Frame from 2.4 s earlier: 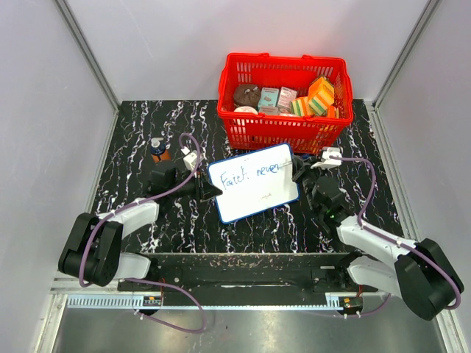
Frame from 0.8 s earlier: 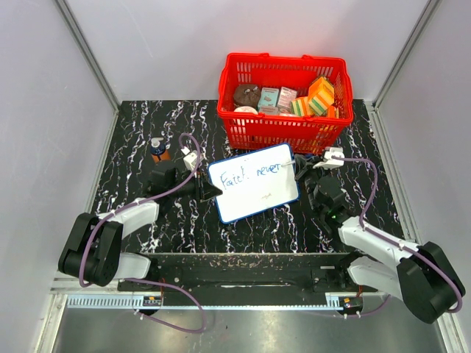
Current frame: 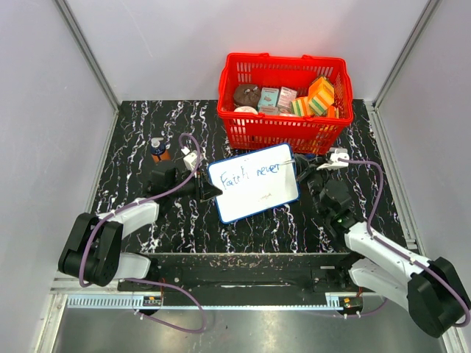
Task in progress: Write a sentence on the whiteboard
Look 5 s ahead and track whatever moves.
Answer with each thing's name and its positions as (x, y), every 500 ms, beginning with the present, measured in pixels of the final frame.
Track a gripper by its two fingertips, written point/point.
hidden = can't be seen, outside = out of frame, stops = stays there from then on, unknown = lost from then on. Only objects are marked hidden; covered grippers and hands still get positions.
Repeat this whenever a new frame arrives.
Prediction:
white marker with blue cap: (297, 160) (286, 168) (268, 182) (264, 184) (256, 186) (254, 187) (250, 183) (249, 181) (248, 182) (247, 185) (248, 190)
robot's right gripper: (298, 155)/(299, 155) (285, 163)/(286, 162) (267, 177)/(268, 176) (262, 178)/(263, 178) (255, 180)/(256, 179) (252, 181)/(253, 181) (249, 176)/(250, 176) (248, 175)/(249, 175) (246, 176)/(247, 176) (246, 179)/(247, 179) (246, 185)/(247, 184)

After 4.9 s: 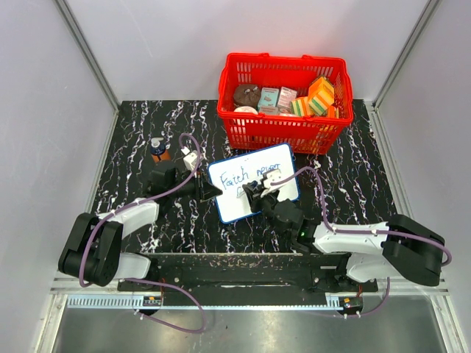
white marker with blue cap: (247, 190) (249, 194) (245, 191) (249, 187) (254, 184) (260, 186) (271, 182) (263, 188) (261, 185) (258, 185) (258, 185)
robot's right gripper: (246, 184)/(247, 183) (248, 189)/(249, 188) (243, 185)/(244, 184) (241, 182)/(242, 181) (253, 177)/(254, 177) (259, 178)/(260, 178) (273, 176)/(274, 175) (262, 182)/(263, 182) (261, 179)/(262, 179) (258, 178)/(259, 178) (258, 178)/(258, 178)

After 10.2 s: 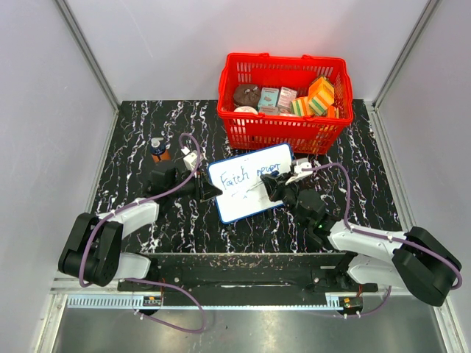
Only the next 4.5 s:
white marker with blue cap: (263, 182) (263, 183) (265, 185) (266, 186) (266, 183) (265, 178) (265, 174) stops

